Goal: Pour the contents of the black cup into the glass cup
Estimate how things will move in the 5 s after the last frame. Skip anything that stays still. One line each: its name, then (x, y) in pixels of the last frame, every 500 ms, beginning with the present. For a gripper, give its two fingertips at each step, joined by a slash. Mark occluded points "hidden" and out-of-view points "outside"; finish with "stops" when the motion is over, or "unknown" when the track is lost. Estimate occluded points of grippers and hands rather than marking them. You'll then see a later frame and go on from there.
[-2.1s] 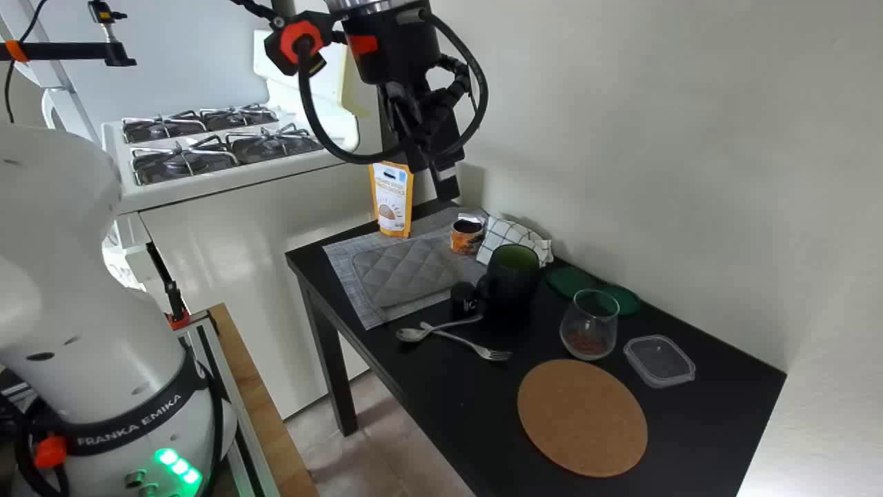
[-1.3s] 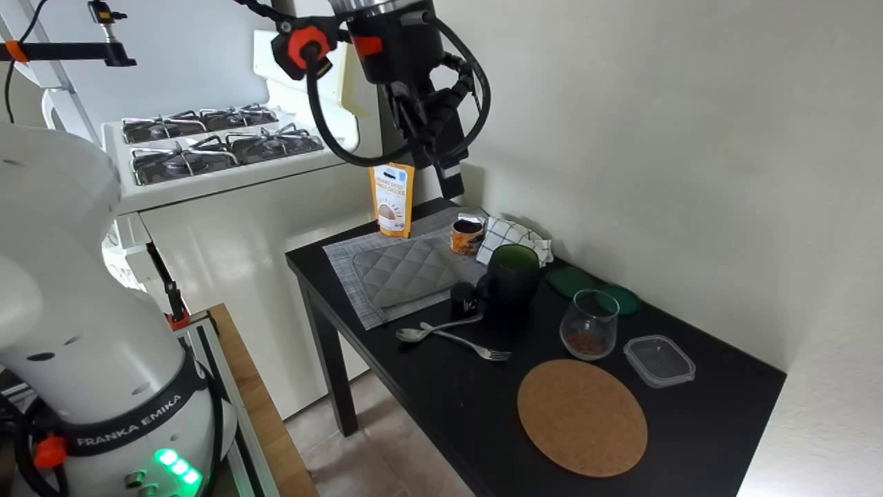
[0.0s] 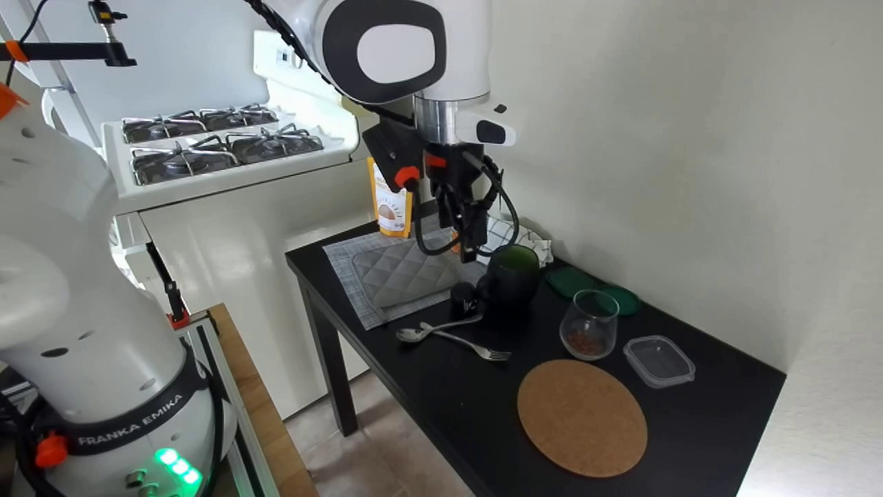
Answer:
black cup: (512, 276) (512, 276) (512, 276) (512, 276) (512, 276) (512, 276) (512, 276) (513, 275) (513, 275) (523, 282) (533, 289)
gripper: (468, 261)/(447, 229) (476, 276)/(451, 242) (501, 287)/(476, 256) (507, 292)/(482, 265) (500, 291)/(477, 266) (497, 284)/(479, 266) (500, 282)/(481, 263) (497, 282)/(483, 266) (499, 282)/(486, 268) stops

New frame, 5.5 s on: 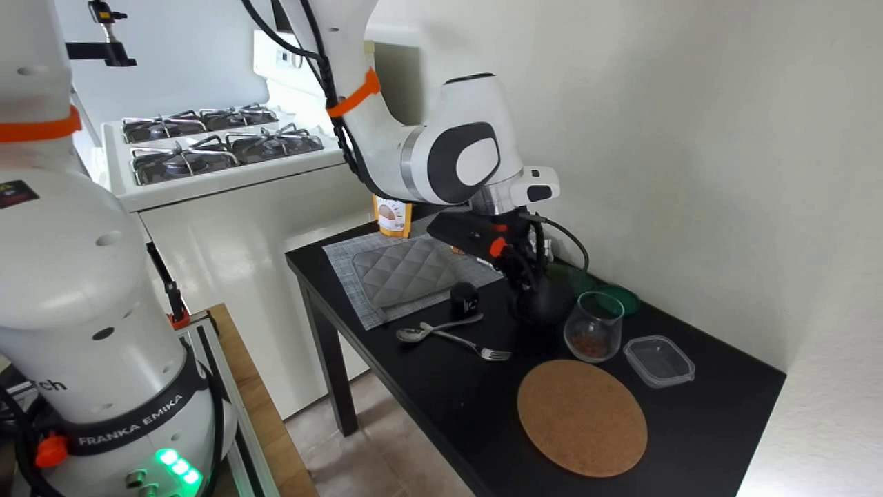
black cup: (542, 295) (539, 271) (543, 255) (557, 249) (572, 243) (585, 245) (597, 255) (610, 265) (622, 274) (633, 280) (640, 276)
gripper: (525, 296)/(516, 291) (511, 275)/(502, 273) (520, 233)/(511, 237) (528, 237)/(519, 242) (553, 233)/(543, 237) (570, 233)/(560, 238) (572, 242)/(562, 248) (580, 251)/(569, 258) (598, 248)/(587, 257) (607, 259)/(596, 269) (615, 246)/(605, 259)

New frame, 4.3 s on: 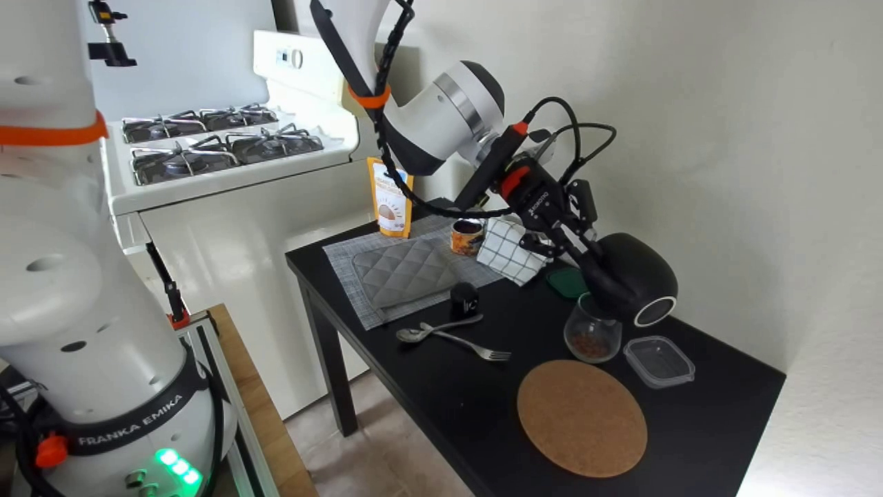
black cup: (629, 279) (638, 281) (642, 271) (645, 267) (642, 255) (636, 246) (634, 239) (626, 237) (608, 236) (588, 232) (568, 235)
gripper: (603, 255)/(592, 265) (613, 254)/(602, 265) (615, 242)/(606, 254) (618, 234)/(611, 247) (617, 219)/(610, 231) (616, 208)/(609, 220) (615, 199)/(610, 211) (614, 197)/(609, 208) (600, 203)/(593, 215) (585, 206)/(578, 218) (566, 215)/(559, 226)

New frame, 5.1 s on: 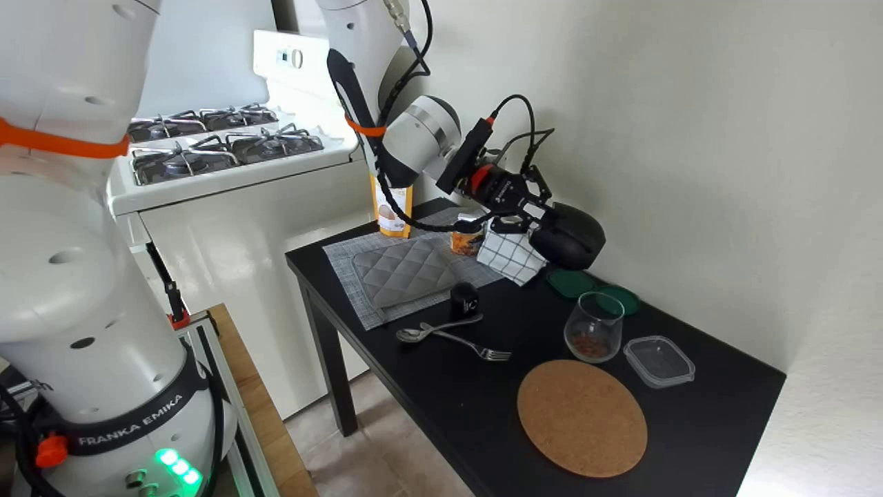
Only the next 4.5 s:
black cup: (566, 236) (546, 250) (529, 262) (526, 277) (526, 286) (522, 289) (516, 295) (512, 297) stops
gripper: (564, 217)/(557, 228) (543, 236)/(535, 245) (527, 253)/(518, 261) (523, 274)/(513, 280) (524, 277)/(514, 281) (523, 274)/(513, 277) (517, 294)/(507, 296) (514, 309)/(501, 311) (525, 306)/(487, 310) (519, 270)/(474, 273)

